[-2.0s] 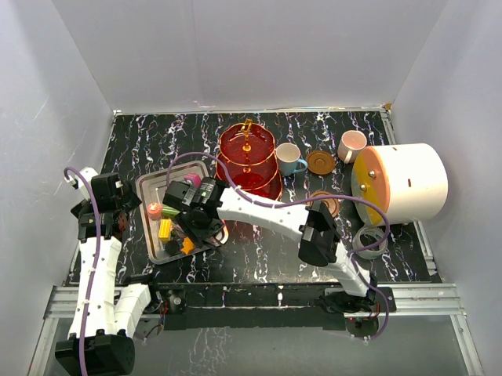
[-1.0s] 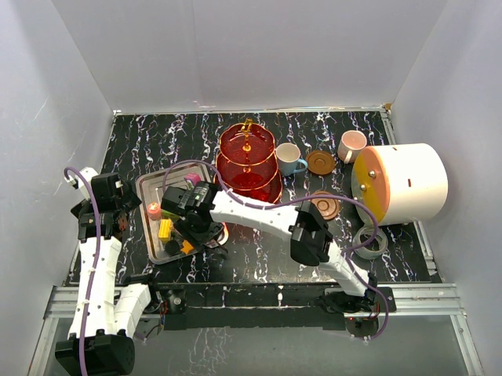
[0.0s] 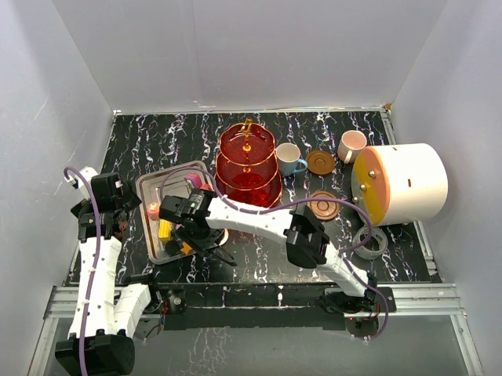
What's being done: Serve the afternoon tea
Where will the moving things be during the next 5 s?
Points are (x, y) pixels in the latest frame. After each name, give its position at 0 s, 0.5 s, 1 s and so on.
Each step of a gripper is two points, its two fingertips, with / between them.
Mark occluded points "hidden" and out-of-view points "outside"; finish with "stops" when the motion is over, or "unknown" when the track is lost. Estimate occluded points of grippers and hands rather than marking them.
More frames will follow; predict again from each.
metal tongs: (211, 248) (202, 239) (200, 233) (213, 223) (248, 222) (268, 210) (278, 200) (276, 197) (278, 197) (270, 207) (262, 217)
round pink pastry: hidden hidden (184, 227) (190, 215) hidden hidden hidden hidden hidden hidden hidden
robot's left gripper: (101, 221)/(126, 201) (101, 221)/(126, 200) (101, 221)/(126, 200) (101, 221)/(126, 200) (101, 221)/(127, 200) (102, 221)/(127, 200) (102, 221)/(127, 201) (103, 221)/(128, 200) (103, 221)/(129, 200) (108, 218)/(134, 199) (111, 203)/(139, 187)
robot's right gripper: (208, 253)/(217, 243) (203, 247)/(211, 239) (200, 238)/(208, 231) (213, 228)/(223, 222) (244, 226)/(255, 222) (260, 218)/(271, 216) (271, 202)/(282, 201) (263, 194)/(275, 194) (267, 199)/(281, 198) (274, 216)/(287, 215) (269, 224)/(281, 219)

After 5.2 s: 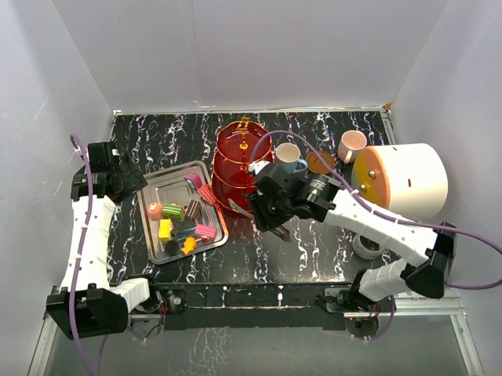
metal tongs: (259, 220) (213, 219) (194, 218) (178, 219) (176, 221) (175, 219) (181, 220) (176, 215) (176, 215) (175, 214) (175, 209)
salmon-pink cupcake: (155, 211) (155, 211) (155, 211) (155, 211) (155, 211) (155, 210) (156, 207) (156, 206) (156, 206) (156, 206) (156, 199)
robot's left gripper: (111, 204)/(139, 186) (102, 216)/(127, 193) (96, 223)/(120, 198) (98, 227)/(122, 202) stops
robot's right gripper: (258, 226)/(269, 220) (216, 222)/(227, 214) (190, 223)/(200, 214) (178, 224)/(188, 214) (175, 224)/(185, 214) (176, 225)/(185, 215) (183, 225)/(192, 215) (177, 222)/(186, 211) (178, 221)/(186, 209) stops

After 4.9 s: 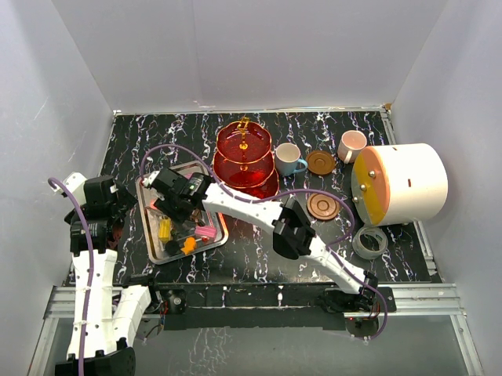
metal tongs: (175, 214) (174, 190) (205, 205) (229, 204) (234, 202) (236, 199) (237, 196) (233, 196) (224, 198) (251, 206) (275, 208)
salmon-pink cupcake: (156, 205) (154, 175) (190, 190) (217, 185) hidden hidden hidden hidden hidden hidden (238, 182)
robot's right gripper: (178, 220)/(185, 211) (172, 195)/(180, 188) (205, 209)/(215, 204) (226, 204)/(236, 201) (232, 202)/(243, 200) (232, 199)/(243, 196) (230, 196)/(243, 192) (225, 196)/(239, 191) (219, 202)/(232, 197) (258, 226)/(270, 222) (271, 210)/(281, 211)

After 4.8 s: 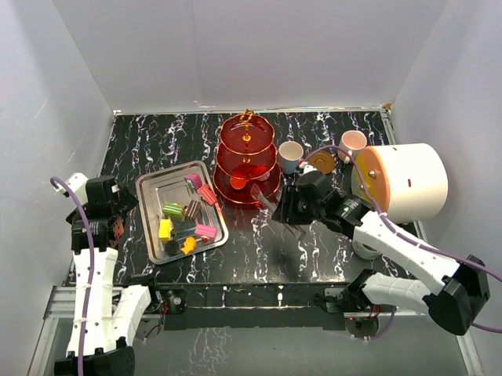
metal tongs: (278, 212) (271, 202) (264, 201) (261, 200) (260, 201) (258, 202) (269, 202) (285, 201) (287, 203) (279, 211) (271, 218)
salmon-pink cupcake: (238, 182) (238, 182) (237, 182) (232, 180) (232, 181) (232, 180) (244, 182) (262, 185) (264, 185) hidden hidden
robot's right gripper: (272, 217)/(284, 217) (266, 204)/(276, 205) (260, 205)/(269, 206) (257, 203)/(265, 204) (259, 206)/(266, 207) (255, 205)/(262, 205) (260, 206)/(266, 206) (283, 207)/(290, 205) (284, 207)/(292, 204) (276, 217)/(284, 211) (268, 222)/(277, 213)

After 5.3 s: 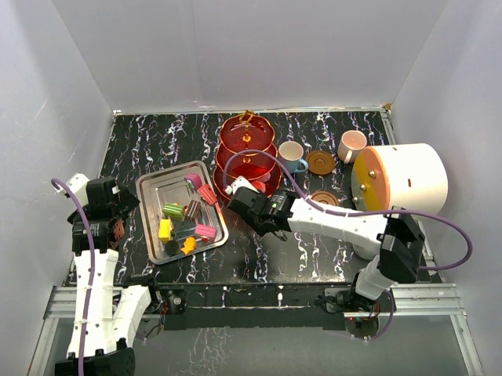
red three-tier cake stand: (247, 159) (246, 155) (246, 155) (246, 155) (245, 155) (242, 151) (241, 146) (241, 146) (239, 144) (235, 138) (235, 137)
metal tongs: (267, 217) (279, 204) (287, 201) (281, 200) (262, 199) (249, 189) (248, 182) (252, 188) (240, 181) (236, 173) (242, 173)
salmon-pink cupcake: (258, 188) (258, 186) (259, 185) (255, 185) (237, 183) (227, 174) (226, 167) (225, 170) (220, 161) (217, 154) (216, 154)
robot's right gripper: (263, 224)/(271, 215) (276, 208)/(284, 205) (282, 205)/(290, 203) (277, 205)/(284, 202) (260, 203)/(266, 201) (246, 191)/(253, 189) (246, 182)/(253, 180) (250, 193)/(258, 191) (238, 187)/(245, 186) (233, 171)/(240, 170) (244, 180)/(251, 178)

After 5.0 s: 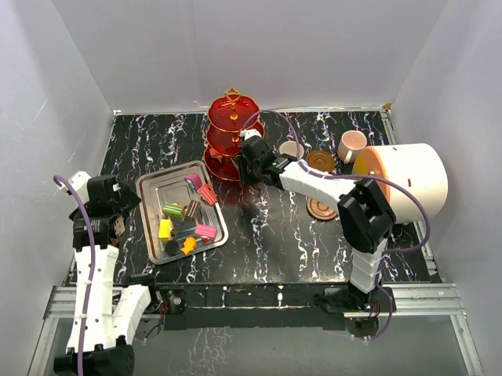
red three-tier cake stand: (235, 137) (236, 137) (236, 137) (236, 137) (236, 137) (238, 139) (243, 144) (247, 152) (248, 156) stops
metal tongs: (240, 172) (267, 184) (291, 194) (297, 188) (303, 181) (306, 177) (306, 177) (306, 176) (310, 195) (290, 203) (278, 203)
salmon-pink cupcake: (216, 154) (216, 154) (217, 154) (217, 154) (217, 154) (220, 159) (233, 173) (247, 187) (251, 191) stops
robot's left gripper: (104, 223)/(128, 199) (115, 217)/(139, 196) (122, 212)/(147, 193) (145, 159)/(167, 142) (200, 93)/(220, 90) (221, 92)/(239, 98) (243, 99)/(246, 100) (243, 111)/(246, 111) (235, 120)/(253, 115) (199, 125)/(228, 121) (147, 179)/(179, 172)
robot's right gripper: (242, 178)/(249, 177) (258, 200)/(264, 197) (285, 200)/(292, 198) (291, 190)/(300, 189) (299, 182)/(308, 180) (301, 182)/(311, 181) (301, 182)/(311, 181) (303, 180)/(313, 179) (304, 198)/(314, 198) (284, 208)/(295, 209) (273, 208)/(284, 209)

